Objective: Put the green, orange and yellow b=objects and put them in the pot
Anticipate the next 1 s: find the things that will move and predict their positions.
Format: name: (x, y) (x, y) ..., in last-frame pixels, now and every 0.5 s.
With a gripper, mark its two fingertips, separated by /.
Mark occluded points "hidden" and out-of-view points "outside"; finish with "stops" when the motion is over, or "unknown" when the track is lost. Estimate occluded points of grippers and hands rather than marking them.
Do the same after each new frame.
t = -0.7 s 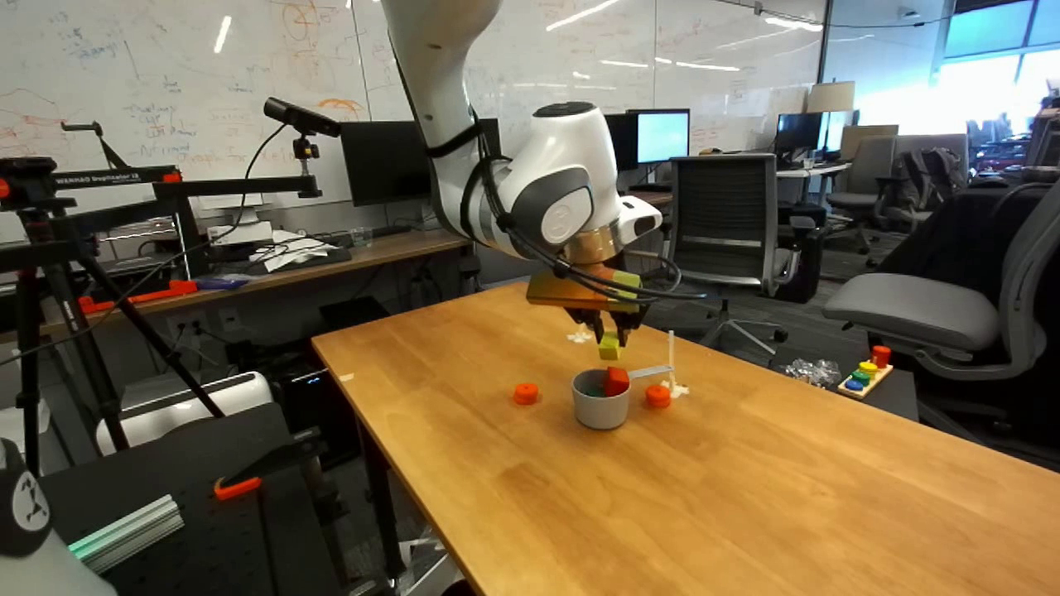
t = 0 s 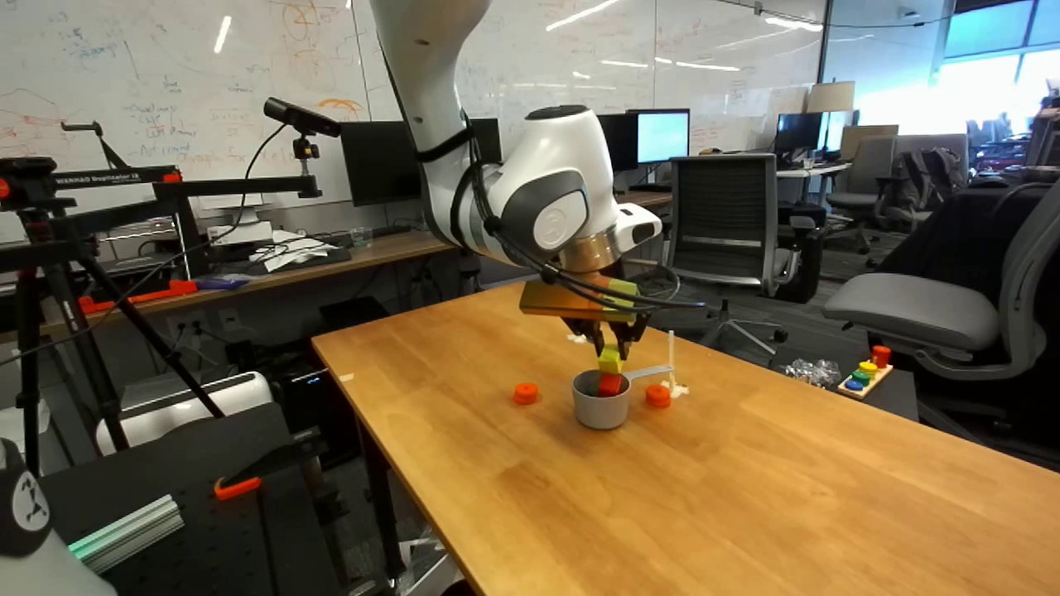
gripper: (622, 355)/(602, 353) (623, 358)/(596, 356) (636, 354)/(579, 350)

